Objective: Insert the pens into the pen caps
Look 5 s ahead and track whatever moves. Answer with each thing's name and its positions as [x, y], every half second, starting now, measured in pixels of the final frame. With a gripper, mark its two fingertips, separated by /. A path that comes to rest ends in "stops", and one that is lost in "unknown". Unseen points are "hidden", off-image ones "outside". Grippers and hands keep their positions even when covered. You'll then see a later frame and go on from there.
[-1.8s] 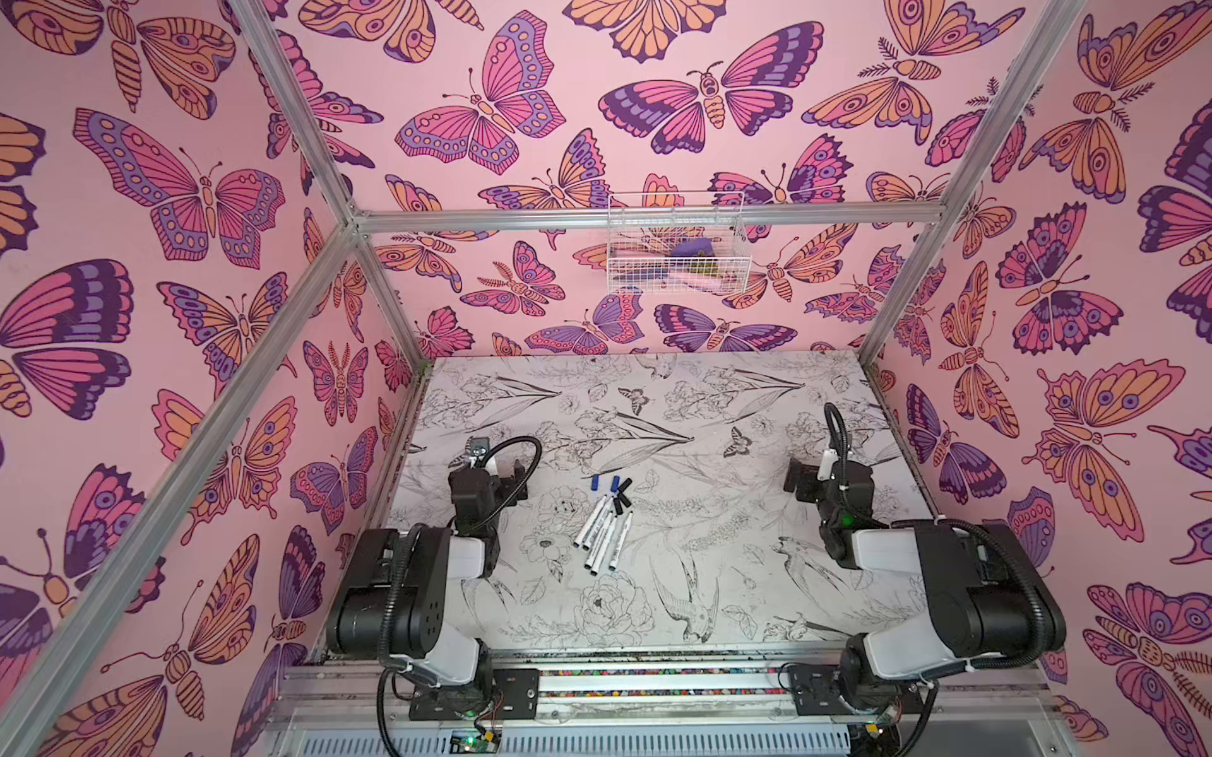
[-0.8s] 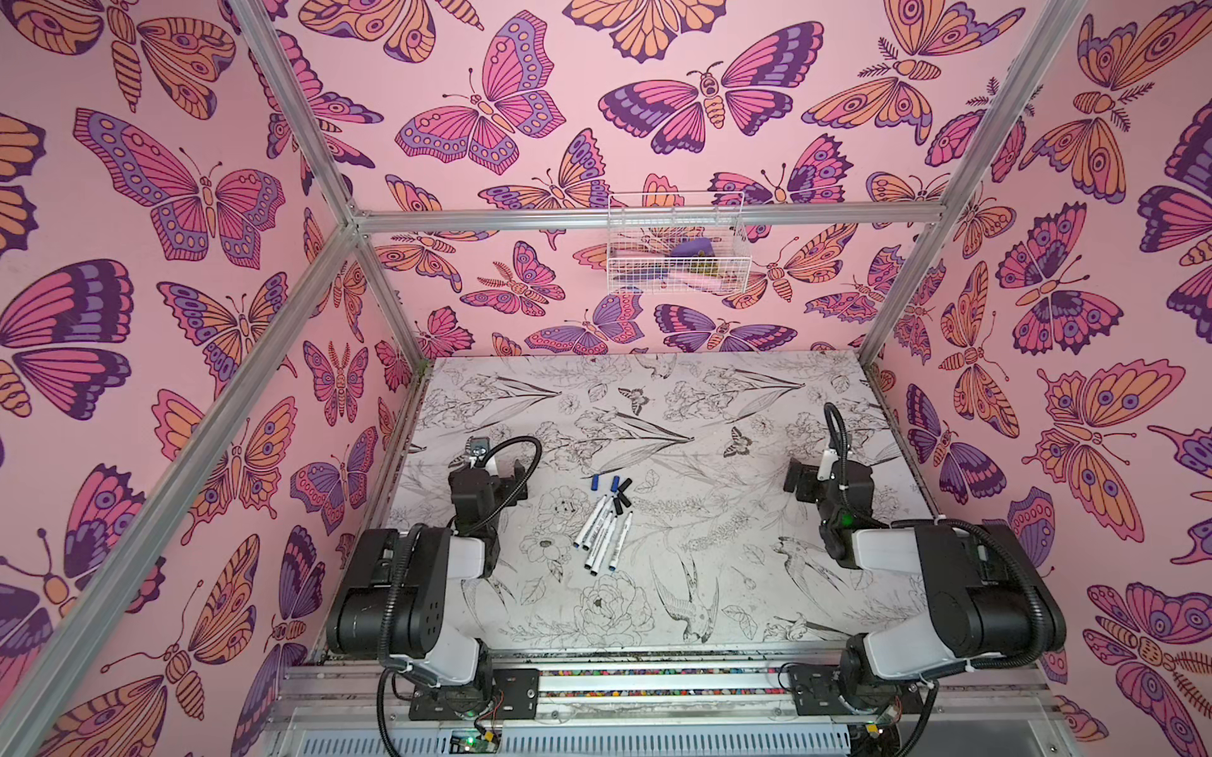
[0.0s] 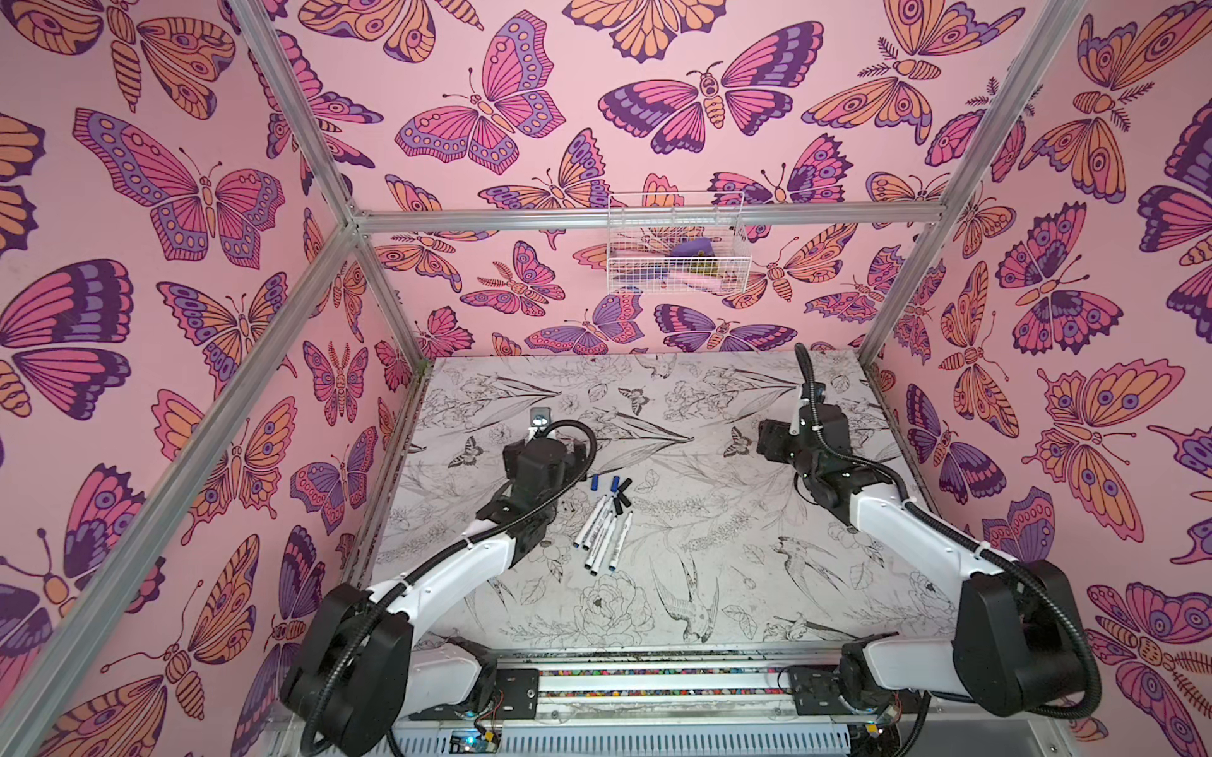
white marker pen: [608, 545] [608, 545] [608, 545] [608, 545] [608, 545] [612, 545] [612, 545] [620, 548] [629, 553] stops
left gripper: [551, 473]/[572, 473] [563, 496]/[585, 499] [575, 520]/[598, 525] [579, 526]/[602, 531] [581, 529]/[599, 533] [585, 530]/[595, 532] [585, 528]/[595, 530] [607, 511]/[615, 513] [625, 500]/[633, 502] [636, 492]/[644, 494] [641, 487]/[649, 489]
right gripper: [759, 443]/[771, 452] [753, 451]/[764, 459] [746, 458]/[757, 466] [744, 460]/[756, 467] [744, 460]/[756, 467] [744, 458]/[756, 466] [748, 456]/[759, 464] [697, 446]/[704, 455] [650, 443]/[653, 452] stops

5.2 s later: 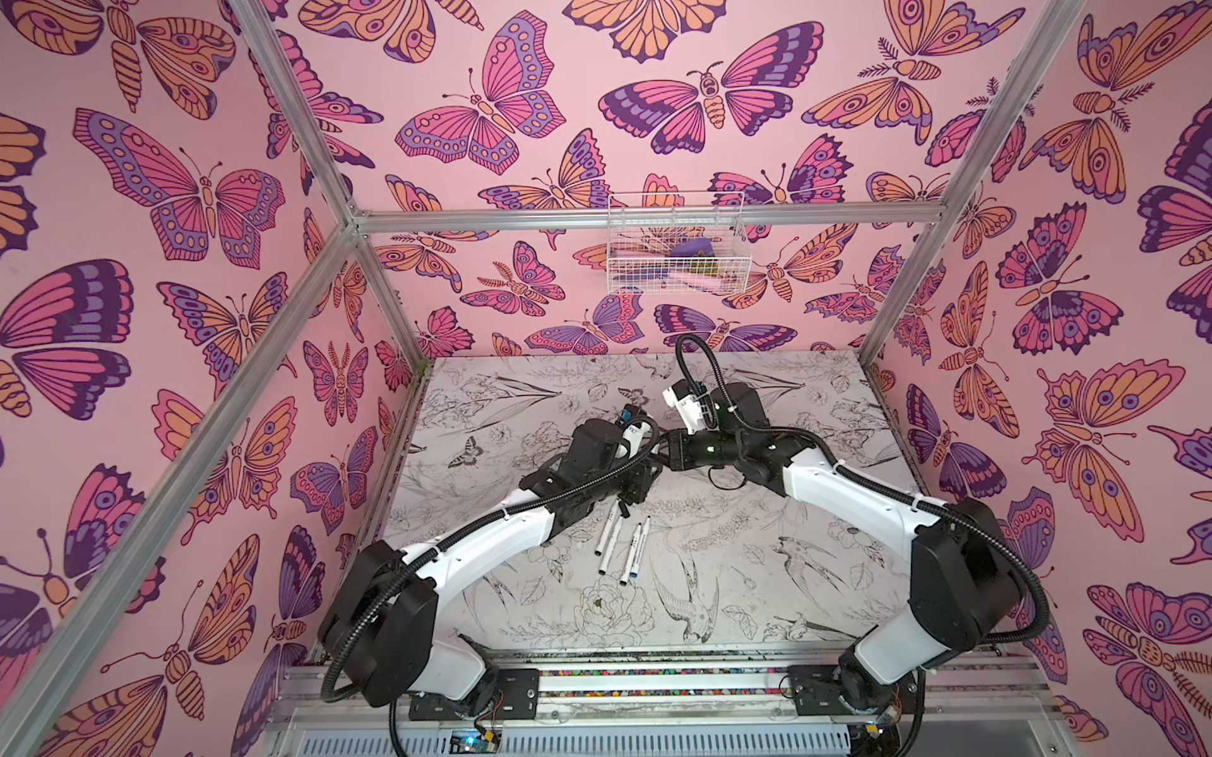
left gripper: [644, 484]/[651, 486] [646, 484]/[653, 486] [638, 486]/[646, 488] [558, 496]/[566, 498] [547, 498]/[555, 500] stops
right gripper: [642, 443]/[646, 454] [642, 443]/[646, 454] [642, 439]/[646, 449] [612, 464]/[619, 472] [611, 467]/[622, 473] [610, 474]/[623, 480] [607, 482]/[621, 487] [608, 484]/[623, 490] [610, 486]/[626, 493] stops

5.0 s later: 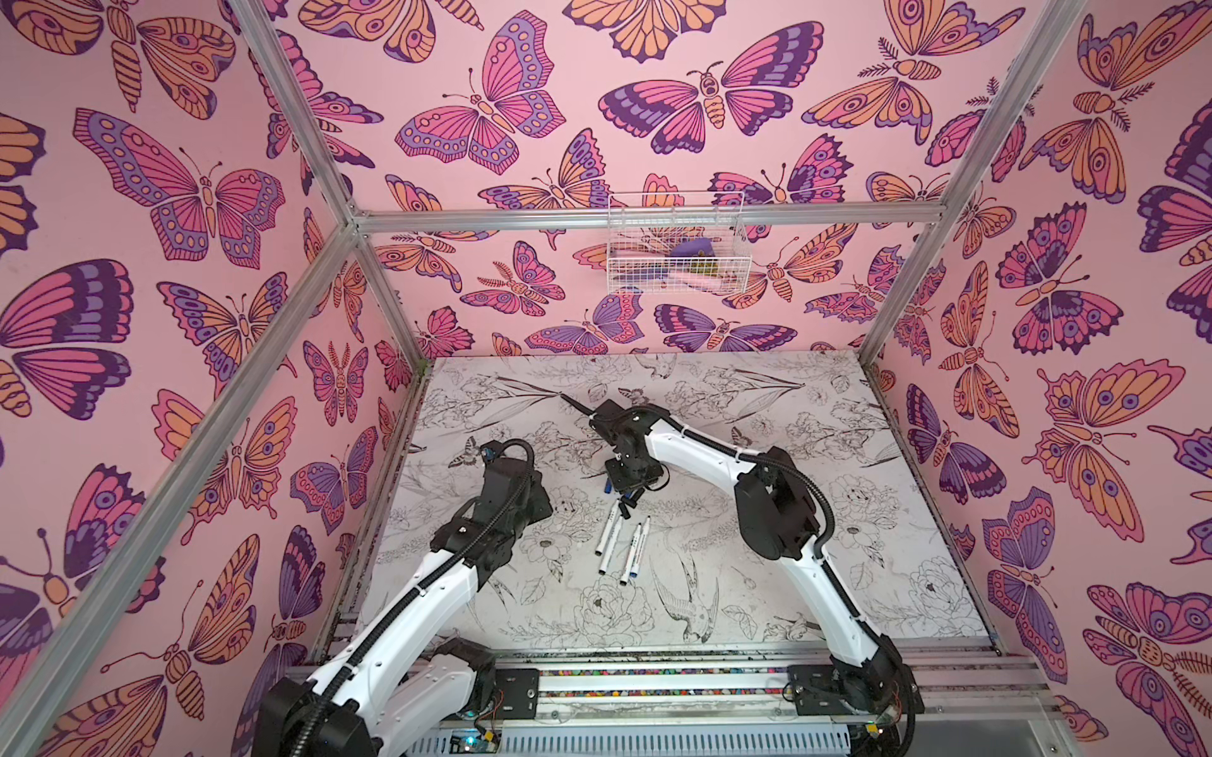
white marker pen: hidden hidden hidden hidden [564, 479] [623, 476] [634, 465] stops
blue pen cap: [608, 484] [608, 484] [597, 483] [602, 486] hidden [638, 431] stops
left gripper: [542, 505]/[549, 507] [542, 505]/[549, 507] [542, 505]/[549, 507] [542, 505]/[549, 507] [561, 494]/[570, 494] [620, 485]/[631, 487] [633, 477]/[644, 479] stops
right gripper: [612, 486]/[633, 496] [606, 483]/[621, 488] [606, 483]/[619, 488] [603, 486]/[613, 492] [647, 440]/[654, 446] [639, 425]/[643, 431] [640, 414]/[642, 420] stops

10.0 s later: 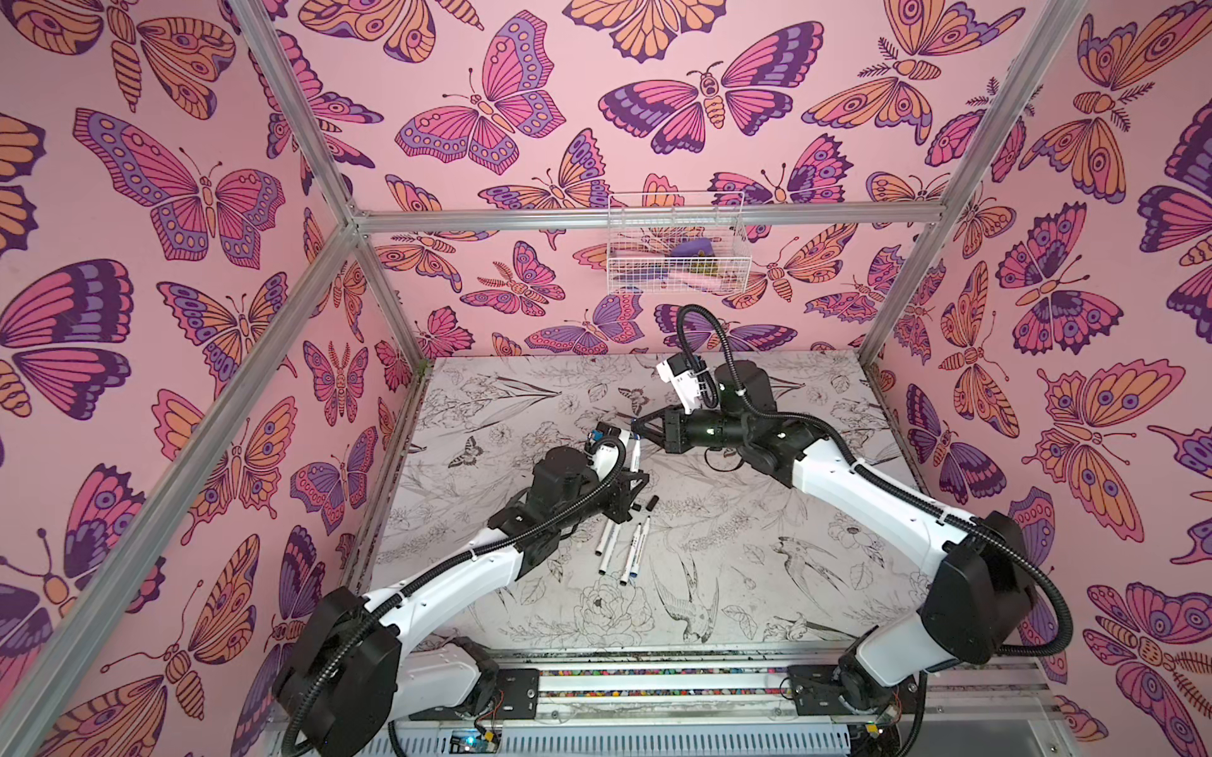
white marker pen: [634, 464] [638, 460] [648, 435] [651, 429] [651, 437] [651, 447] stops
blue pen cap: [636, 435] [640, 435] [650, 411] [654, 405] [655, 413] [656, 424] [657, 428] stops
left gripper: [633, 475]/[644, 477] [634, 471]/[646, 473] [644, 447]/[656, 449] [646, 440]/[657, 442] [646, 446]/[657, 448] [646, 452]/[657, 454] stops
right gripper: [633, 422]/[634, 428] [634, 422]/[636, 430] [645, 398]/[647, 405] [650, 394]/[651, 401] [650, 403]/[652, 412] [650, 411]/[654, 423] stops

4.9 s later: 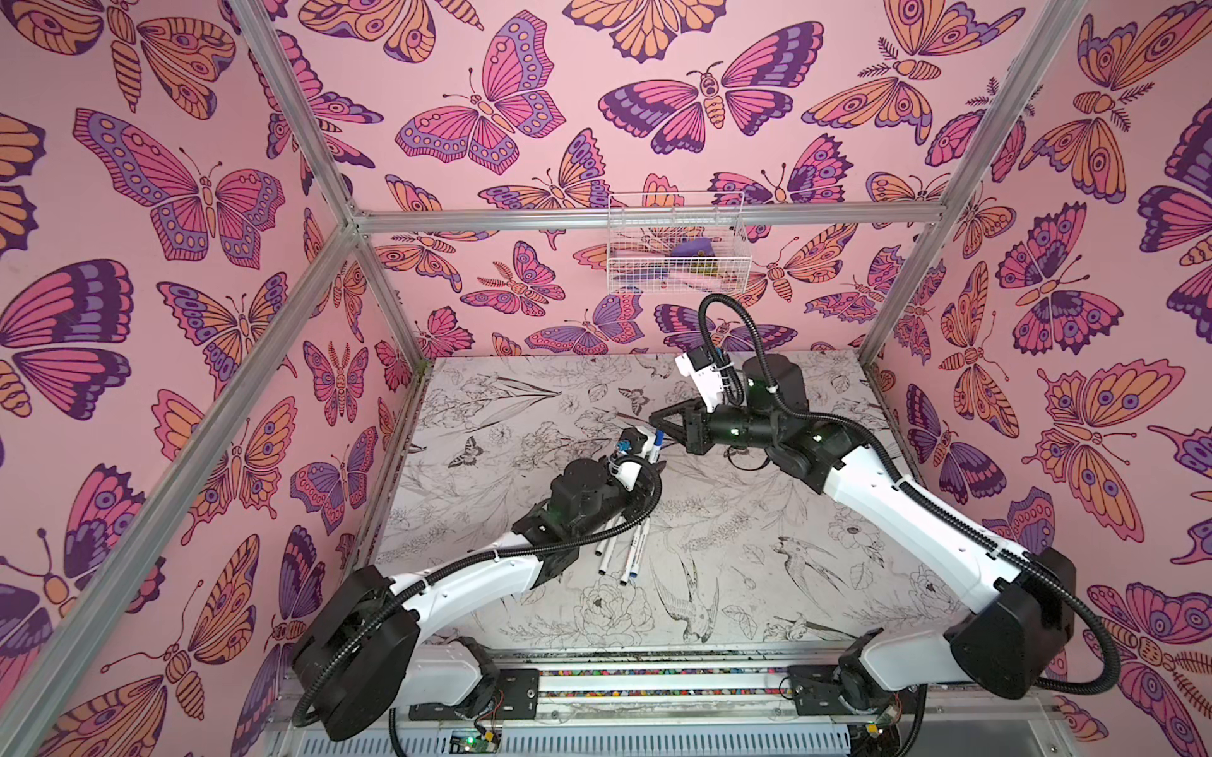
white marker pen: [651, 458] [650, 445] [648, 454] [657, 452] [653, 448] [652, 444] [646, 430] [615, 430] [562, 460] [555, 481] [554, 478]
blue pen cap: [659, 439] [659, 424] [655, 435] [659, 430] [659, 425] [658, 421] [645, 409] [610, 407] hidden hidden hidden
left gripper: [646, 462]/[657, 464] [644, 450]/[655, 452] [642, 460]/[653, 462] [651, 462]/[663, 464] [648, 458]/[659, 459] [647, 454]/[658, 455] [642, 441]/[653, 442] [614, 441]/[625, 439] [559, 466]/[568, 466] [547, 479]/[561, 477] [591, 512]/[607, 515]
right gripper: [650, 416]/[653, 424] [651, 401]/[655, 411] [648, 416]/[651, 424] [648, 407]/[651, 414] [651, 401]/[655, 410] [655, 402]/[658, 410] [672, 409]/[674, 415] [686, 403]/[687, 409] [689, 413]/[691, 418] [691, 416]/[693, 422] [696, 422]/[698, 428]

